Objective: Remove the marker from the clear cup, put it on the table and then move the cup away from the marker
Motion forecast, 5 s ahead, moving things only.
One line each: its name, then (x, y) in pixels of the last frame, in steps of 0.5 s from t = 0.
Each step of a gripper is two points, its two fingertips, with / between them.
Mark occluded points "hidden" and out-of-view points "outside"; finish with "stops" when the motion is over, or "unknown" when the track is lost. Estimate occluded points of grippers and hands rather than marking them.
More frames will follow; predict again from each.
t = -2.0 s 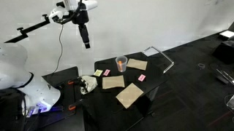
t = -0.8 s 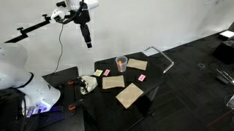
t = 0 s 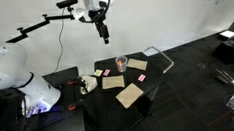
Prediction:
gripper: (107, 43)/(102, 37) (115, 45)/(106, 41) (117, 49)/(107, 46) (117, 53)/(108, 50) (117, 54)/(108, 50) (120, 56)/(111, 53) (122, 57)/(116, 55) (123, 60)/(117, 58) (122, 61)/(118, 59) (122, 62)/(118, 60) (121, 63)/(118, 61)

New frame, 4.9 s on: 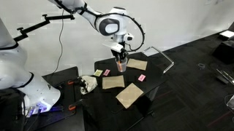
orange marker: (120, 66) (120, 66) (120, 62) (117, 57) (112, 53) (107, 52) (104, 53) (104, 53) (105, 54) stops
gripper: (121, 63)/(118, 61) (121, 62)/(119, 61) (121, 58)/(119, 57) (118, 49)/(116, 49) (112, 43)/(110, 42) (106, 46)/(104, 45) (103, 49)/(101, 48) (104, 50)/(102, 50) (106, 52)/(104, 52) (106, 51)/(104, 51) (108, 54)/(106, 54)

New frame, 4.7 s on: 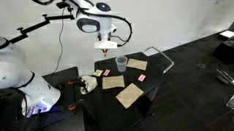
orange marker: (105, 53) (107, 55) (110, 58) (112, 61) (114, 64) stops
gripper: (106, 52)/(104, 52) (109, 55)/(107, 55) (111, 58)/(109, 58) (114, 59)/(111, 60) (118, 57)/(109, 58) (118, 50)/(107, 51) (122, 50)/(111, 50) (122, 54)/(111, 53) (119, 57)/(109, 56) (119, 59)/(109, 58) (120, 61)/(113, 60)

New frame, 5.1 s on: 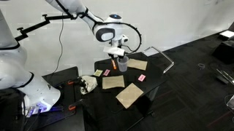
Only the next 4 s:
clear plastic cup: (123, 64) (125, 63) (128, 61) (131, 67) (133, 72) stops
gripper: (120, 61)/(114, 60) (120, 59)/(119, 59) (124, 59)/(124, 59) (128, 63)/(127, 62) (130, 67)/(129, 67) (131, 69)/(129, 68) (135, 66)/(127, 63) (133, 57)/(123, 54) (124, 50)/(113, 47)

